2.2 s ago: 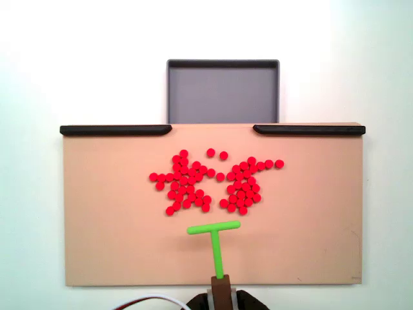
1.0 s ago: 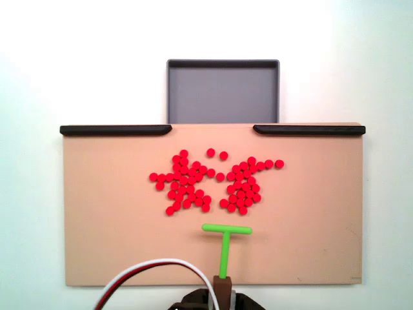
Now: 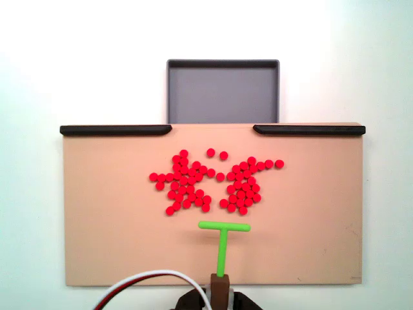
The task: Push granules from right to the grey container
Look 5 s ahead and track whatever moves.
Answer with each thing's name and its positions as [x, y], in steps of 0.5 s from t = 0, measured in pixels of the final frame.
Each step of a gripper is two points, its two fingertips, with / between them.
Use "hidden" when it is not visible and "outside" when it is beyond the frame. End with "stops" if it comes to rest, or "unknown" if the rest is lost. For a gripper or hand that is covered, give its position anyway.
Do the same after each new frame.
green T-shaped pusher: [222, 250] [225, 250] [257, 261] [283, 241] [310, 220] [326, 205] [327, 196] [328, 188] [313, 185] [311, 180] [303, 177]
robot gripper: [205, 289]/[234, 292] [212, 290]/[240, 291] [261, 304]/[288, 293] [298, 278]/[319, 261] [335, 252]/[350, 229] [357, 233]/[368, 207] [357, 223]/[368, 198] [357, 214]/[367, 189] [342, 208]/[353, 185] [339, 203]/[350, 179] [332, 200]/[342, 175]

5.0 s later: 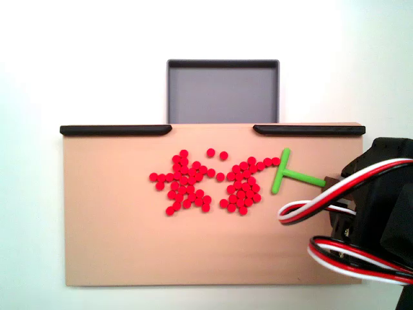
red granule: [276, 161] [271, 157] [266, 153] [260, 148] [254, 143] [254, 143] [253, 143] [251, 141] [249, 139] [245, 138] [240, 135]
red granule: [268, 162] [263, 159] [259, 158] [256, 155] [252, 151] [252, 151] [251, 151] [248, 149] [247, 149] [242, 147] [237, 143]
red granule: [260, 167] [260, 167] [260, 167] [256, 163] [250, 159] [250, 159] [249, 159] [247, 157] [245, 156] [240, 154] [234, 150]
red granule: [252, 161] [252, 161] [252, 161] [248, 159] [243, 156] [243, 156] [242, 156] [239, 155] [237, 154] [232, 152] [226, 150]
red granule: [253, 169] [253, 169] [253, 169] [250, 167] [245, 165] [245, 165] [245, 165] [244, 165] [243, 165] [237, 162] [231, 158]
red granule: [244, 166] [244, 166] [244, 166] [241, 165] [237, 163] [237, 163] [237, 163] [237, 163] [235, 161] [230, 159] [223, 158]
red granule: [236, 169] [236, 169] [236, 169] [234, 169] [231, 169] [231, 169] [231, 169] [231, 168] [229, 167] [225, 166] [220, 166]
red granule: [247, 174] [247, 174] [247, 174] [245, 173] [242, 173] [242, 173] [242, 173] [242, 173] [241, 172] [235, 170] [228, 166]
green T-shaped pusher: [303, 177] [296, 176] [291, 174] [286, 173] [279, 172] [278, 172] [278, 172] [275, 170] [274, 165] [269, 161] [263, 157]
robot gripper: [332, 200]/[342, 175] [325, 197]/[335, 173] [320, 194]/[329, 170] [314, 193]/[323, 168] [307, 191]/[315, 166] [307, 191]/[314, 166] [306, 190]/[314, 166] [304, 188]/[311, 164] [303, 184]/[310, 160] [296, 184]/[305, 160] [288, 183]/[299, 159]

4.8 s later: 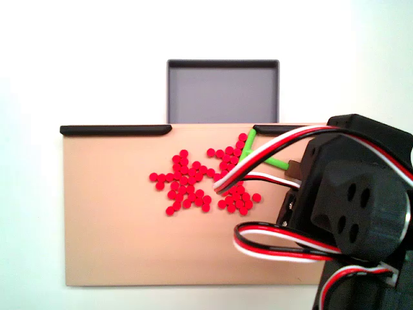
red granule: [243, 138] [237, 132] [234, 127] [230, 72] stops
red granule: [240, 145] [234, 139] [229, 133] [225, 131] [225, 79] stops
red granule: [237, 152] [231, 147] [225, 141] [219, 137] [212, 131] [219, 125] [227, 118] [231, 114] stops
red granule: [229, 150] [222, 148] [217, 143] [212, 141] [206, 140] stops
red granule: [234, 160] [227, 158] [220, 159] stops
red granule: [226, 158] [220, 156] [216, 151] [214, 148] stops
red granule: [219, 154] [214, 152] [208, 152] stops
red granule: [210, 152] [206, 152] [199, 153] stops
green T-shaped pusher: [266, 160] [260, 153] [256, 147] [251, 141] [246, 138] [243, 136] [241, 135] [236, 150] [226, 191] [216, 231] [210, 247]
robot gripper: [292, 183]/[302, 160] [284, 180]/[296, 157] [277, 176]/[292, 154] [271, 172]/[287, 150] [263, 171]/[281, 152] [258, 170]/[278, 153] [253, 169]/[274, 153] [242, 186]/[265, 173] [223, 230]/[249, 223] [203, 274]/[232, 274] [194, 291]/[225, 293]

